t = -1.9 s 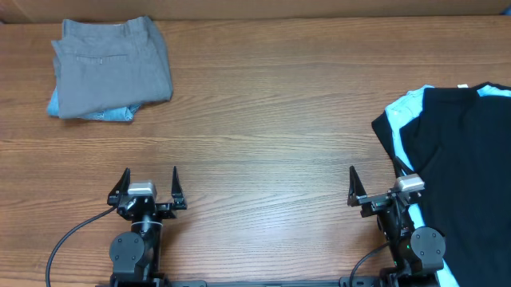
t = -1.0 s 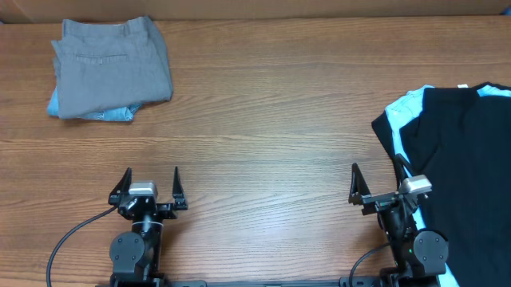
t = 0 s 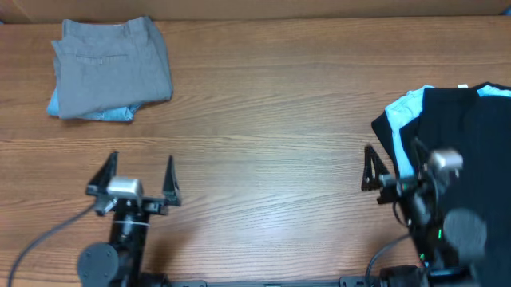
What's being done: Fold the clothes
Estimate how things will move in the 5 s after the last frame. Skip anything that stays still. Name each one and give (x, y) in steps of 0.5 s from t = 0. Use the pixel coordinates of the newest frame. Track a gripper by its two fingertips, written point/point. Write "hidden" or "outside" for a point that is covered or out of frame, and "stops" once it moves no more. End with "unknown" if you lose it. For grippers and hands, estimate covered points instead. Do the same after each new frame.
black t-shirt: (471, 183) (471, 183) (471, 183) (471, 183) (471, 183) (471, 183) (477, 172) (484, 161) (444, 155) (404, 150) (372, 145)
robot's left gripper: (117, 150)/(168, 154) (132, 122)/(179, 126) (159, 119)/(199, 123) (161, 118)/(201, 123) (162, 119)/(202, 123) (165, 125)/(204, 128) (161, 131)/(201, 133) (158, 127)/(198, 129) (93, 96)/(143, 86) (129, 87)/(175, 83) (241, 97)/(273, 110)
robot's right gripper: (365, 147)/(409, 140) (341, 90)/(379, 95) (394, 81)/(429, 102) (410, 115)/(438, 135) (406, 139)/(425, 151) (406, 143)/(407, 144) (430, 132)/(430, 132) (442, 67)/(442, 67) (265, 71)/(293, 66) (318, 36)/(367, 42) (352, 40)/(402, 51)

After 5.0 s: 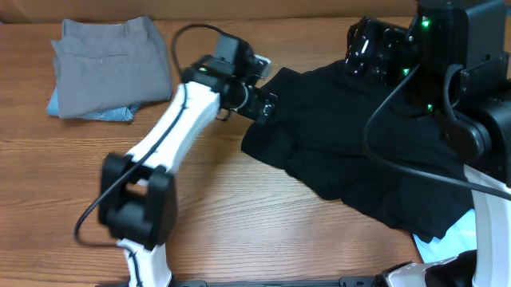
black t-shirt: (372, 145) (367, 144) (339, 143) (302, 147) (265, 151) (265, 151) (260, 147) (241, 139) stops
light blue t-shirt: (450, 177) (450, 177) (450, 177) (450, 177) (450, 177) (450, 177) (450, 177) (450, 177) (457, 178) (464, 179) (471, 180)
robot's left gripper: (241, 97)/(273, 110) (256, 125)/(263, 128) (192, 141)/(192, 141) (126, 155)/(142, 152) (198, 79)/(217, 82) (255, 84)/(266, 89) (223, 79)/(226, 80) (166, 59)/(185, 57) (144, 26)/(175, 25) (137, 42)/(173, 41) (138, 54)/(174, 52)
robot's right gripper: (352, 40)/(402, 51) (357, 48)/(408, 59) (363, 50)/(415, 61) (376, 45)/(431, 64) (398, 45)/(448, 70) (396, 57)/(448, 82) (393, 62)/(444, 86) (375, 74)/(411, 91) (389, 120)/(418, 137) (384, 149)/(384, 149) (452, 160)/(452, 160)

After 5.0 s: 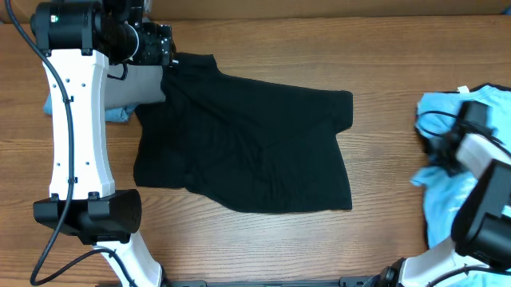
black t-shirt: (241, 139) (241, 139) (241, 139) (241, 139) (241, 139) (269, 121) (287, 111) (287, 112) (287, 112) (279, 123) (279, 123)
robot's left gripper: (138, 54)/(174, 52) (135, 65)/(173, 63) (126, 84)/(171, 82) (125, 82)/(170, 80) (125, 80)/(170, 78) (125, 80)/(170, 77) (126, 81)/(171, 78) (151, 130)/(185, 125) (181, 168)/(194, 164) (178, 196)/(178, 196) (174, 197)/(176, 196)
robot's right gripper: (452, 160)/(452, 160) (459, 128)/(463, 134) (365, 94)/(381, 105) (343, 93)/(362, 101) (343, 99)/(347, 101) (389, 49)/(389, 49) (384, 60)/(405, 76) (386, 60)/(407, 77) (373, 88)/(397, 106) (372, 137)/(396, 160) (378, 174)/(393, 189)

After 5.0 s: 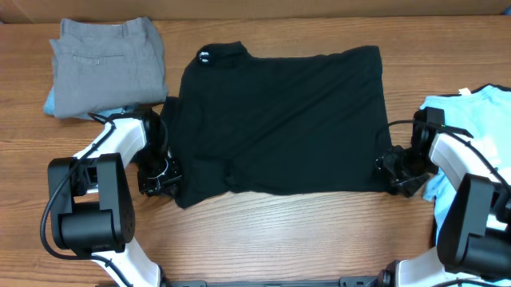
black t-shirt: (279, 123) (272, 136) (277, 141) (277, 141) (275, 142) (263, 144) stops
robot's left gripper: (174, 197)/(176, 196) (158, 202)/(159, 202) (140, 215)/(160, 208) (155, 134)/(159, 133) (175, 134)/(175, 134) (150, 146)/(160, 144) (161, 104)/(165, 103) (193, 78)/(193, 78) (196, 88)/(197, 88) (189, 84)/(197, 84) (151, 82)/(171, 82)
robot's right gripper: (378, 174)/(393, 189) (401, 206)/(401, 207) (403, 205)/(416, 216) (387, 128)/(403, 142) (363, 119)/(378, 130) (361, 131)/(375, 141) (375, 142)/(381, 147) (379, 113)/(392, 123) (372, 128)/(385, 139) (373, 145)/(387, 156) (379, 137)/(395, 150)

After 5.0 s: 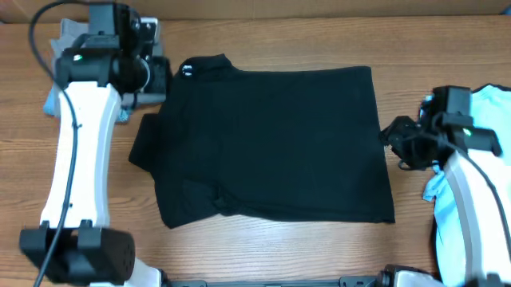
robot's left gripper: (151, 82)/(171, 82) (169, 161)/(189, 159) (181, 182)/(199, 181) (188, 192)/(188, 192) (183, 168)/(184, 168) (182, 172)/(182, 172) (179, 173)/(179, 173) stops
robot's right gripper: (379, 137)/(395, 150) (379, 146)/(401, 162) (378, 144)/(402, 163) (380, 143)/(408, 164) (398, 175)/(419, 198) (385, 205)/(396, 219) (381, 209)/(389, 221) (381, 213)/(388, 223) (378, 211)/(386, 225) (380, 215)/(385, 225) (378, 217)/(386, 231)

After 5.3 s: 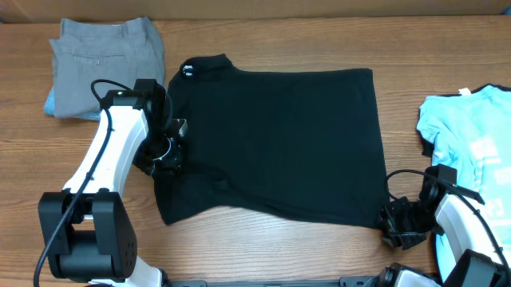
black t-shirt: (265, 143) (265, 143) (265, 141) (264, 136) (262, 132) (261, 128) stops
robot's left gripper: (177, 174)/(177, 174) (177, 174)/(177, 174) (175, 180)/(175, 180) (175, 160)/(175, 160) (179, 137)/(179, 137) (177, 116)/(177, 116) (171, 115)/(171, 115) (162, 115)/(178, 114) (156, 140)/(178, 139) (140, 162)/(163, 158) (138, 162)/(164, 157)
robot's right gripper: (375, 223)/(382, 237) (378, 220)/(381, 229) (389, 219)/(389, 219) (393, 182)/(393, 183) (385, 163)/(385, 163) (381, 149)/(381, 150) (379, 137)/(379, 137) (375, 125)/(386, 140) (371, 155)/(386, 172) (375, 159)/(388, 174) (380, 170)/(380, 170)

